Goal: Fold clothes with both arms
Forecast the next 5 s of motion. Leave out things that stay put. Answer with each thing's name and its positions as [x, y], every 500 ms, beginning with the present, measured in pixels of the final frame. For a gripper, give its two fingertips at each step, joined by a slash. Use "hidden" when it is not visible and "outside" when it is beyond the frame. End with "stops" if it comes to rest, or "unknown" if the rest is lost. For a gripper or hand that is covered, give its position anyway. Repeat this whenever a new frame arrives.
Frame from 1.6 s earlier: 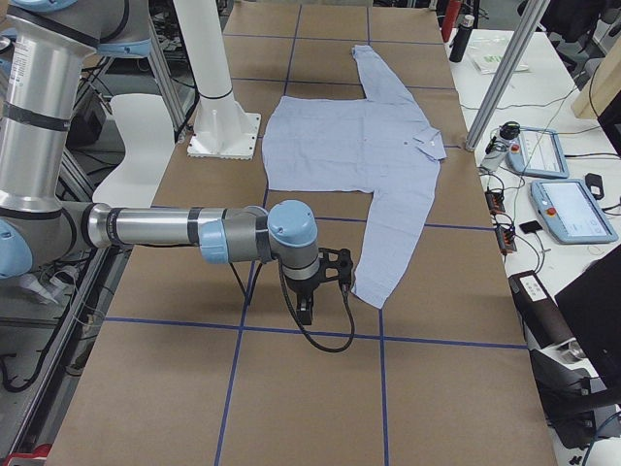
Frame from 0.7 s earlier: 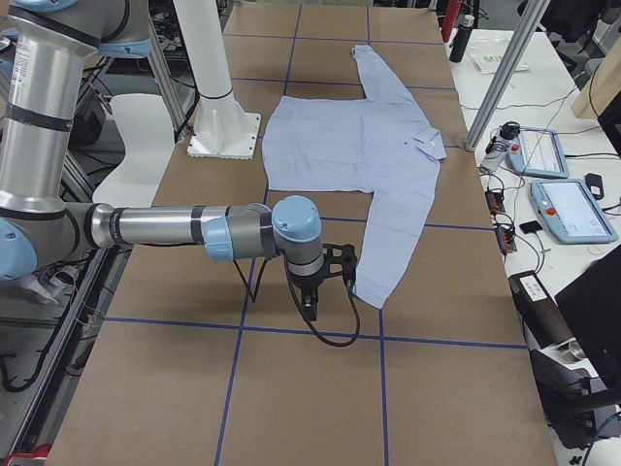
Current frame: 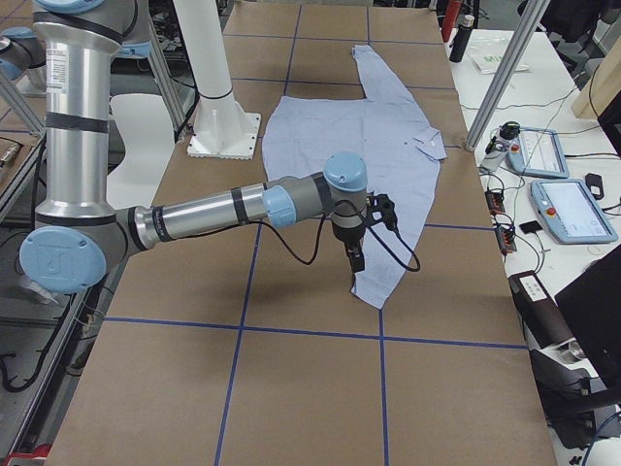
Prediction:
robot's right gripper: [346, 241]/[355, 270] [356, 246]/[370, 271] [356, 264]/[372, 286] [353, 276]/[372, 295] [350, 285]/[369, 304] [352, 289]/[366, 302] [354, 290]/[364, 301] [355, 293]/[361, 299] [358, 295]/[358, 295] [376, 259]/[376, 259] [392, 196]/[392, 196]

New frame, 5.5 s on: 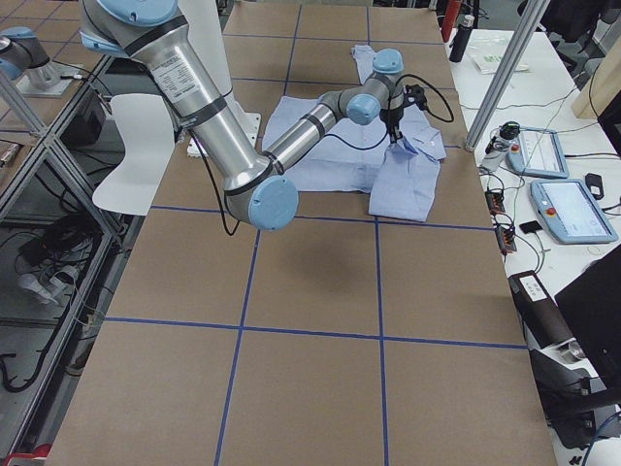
robot's left gripper: outside outside outside outside outside outside outside/[363, 2] [366, 13]/[360, 19] [366, 25]/[362, 34] [361, 37]/[358, 44] [360, 44]/[357, 52]
robot's right gripper: [394, 142]/[394, 142] [399, 107]/[399, 107] [387, 100]/[387, 100] [381, 102]/[382, 102] [382, 88]/[386, 98] [383, 91]/[384, 105] [381, 112]/[384, 127] [374, 151]/[384, 169] [359, 200]/[373, 225] [353, 213]/[367, 239] [353, 213]/[367, 239]

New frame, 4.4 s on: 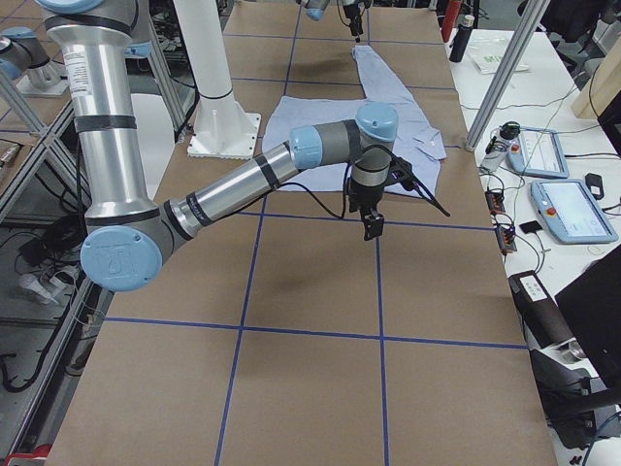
robot's left gripper: [362, 34]/[359, 42] [361, 43]/[358, 51] [359, 48]/[356, 54] [357, 52]/[356, 53] [357, 52]/[356, 53] [364, 45]/[363, 46] [372, 44]/[372, 45] [369, 73]/[369, 75] [375, 87]/[376, 89] [382, 98]/[383, 99] [376, 111]/[377, 112]

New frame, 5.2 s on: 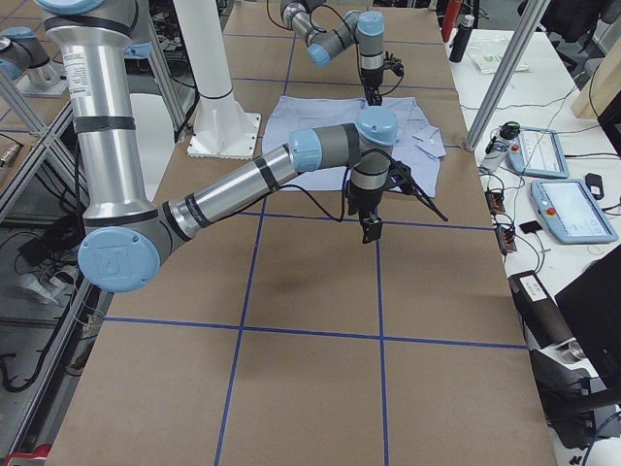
robot's left gripper: [373, 116]/[374, 118] [366, 122]/[373, 130] [360, 114]/[364, 123] [338, 80]/[337, 87] [325, 70]/[323, 76] [301, 78]/[299, 85] [292, 86]/[290, 94] [290, 92]/[289, 99] [285, 95]/[284, 101] stops
robot's right gripper: [352, 215]/[366, 241] [352, 215]/[366, 241] [355, 207]/[367, 233] [344, 182]/[350, 206] [311, 163]/[310, 185] [296, 163]/[295, 184] stops

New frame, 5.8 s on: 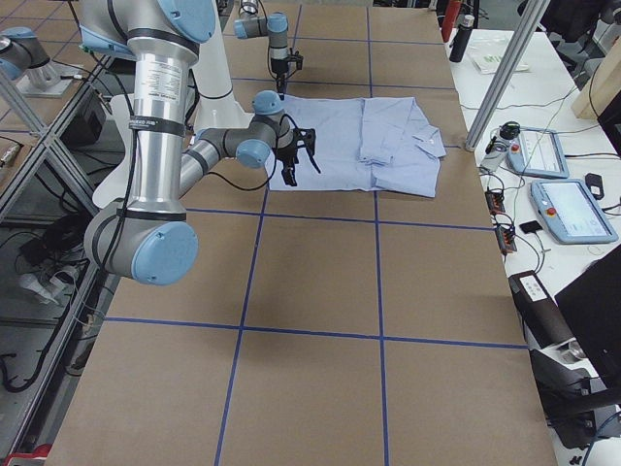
light blue long-sleeved shirt: [352, 146] [352, 146] [352, 145] [351, 145] [350, 145] [350, 145] [350, 145] [350, 144] [350, 143] [346, 138] [337, 131]
robot's left gripper: [282, 99]/[282, 101] [281, 99]/[281, 99] [281, 99]/[281, 99] [280, 96]/[280, 96] [280, 95]/[280, 96] [280, 95]/[280, 95] [279, 94]/[279, 94] [279, 94]/[279, 94] [279, 94]/[279, 94] [270, 83]/[270, 83] [257, 55]/[256, 55]
robot's right gripper: [296, 164]/[295, 185] [296, 165]/[294, 185] [291, 166]/[286, 187] [282, 170]/[274, 188] [278, 177]/[272, 192] [275, 183]/[272, 192] [274, 186]/[272, 194] [273, 186]/[272, 190] [274, 182]/[273, 183] [276, 156]/[276, 156] [259, 121]/[259, 122]

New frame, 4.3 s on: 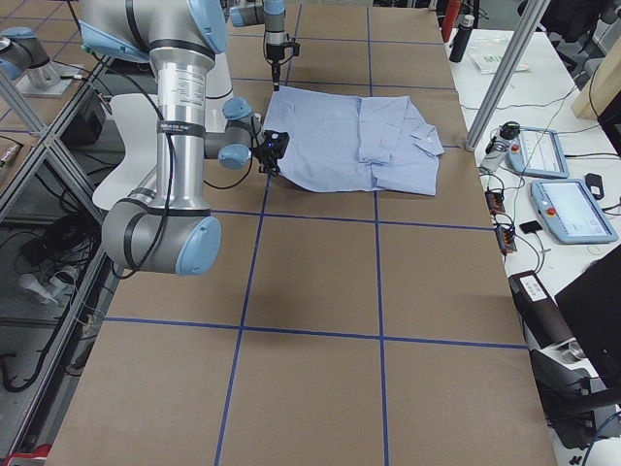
light blue long-sleeved shirt: [350, 142] [341, 135] [339, 132] [347, 139] [353, 139] [355, 141] stops
robot's left gripper: [277, 91]/[277, 91] [261, 68]/[261, 69] [268, 58]/[268, 58] [312, 66]/[312, 66] [336, 55]/[336, 55] [353, 72]/[353, 72] [363, 92]/[363, 92] [370, 91]/[370, 91] [374, 82]/[373, 87] [366, 74]/[364, 83] [337, 85]/[334, 91]
robot's right gripper: [278, 171]/[278, 171] [265, 134]/[264, 135] [273, 127]/[273, 127] [321, 140]/[321, 140] [349, 129]/[349, 129] [367, 139]/[367, 139] [381, 162]/[381, 162] [385, 172]/[385, 173] [389, 164]/[387, 173] [386, 156]/[384, 175] [381, 158]/[380, 177]

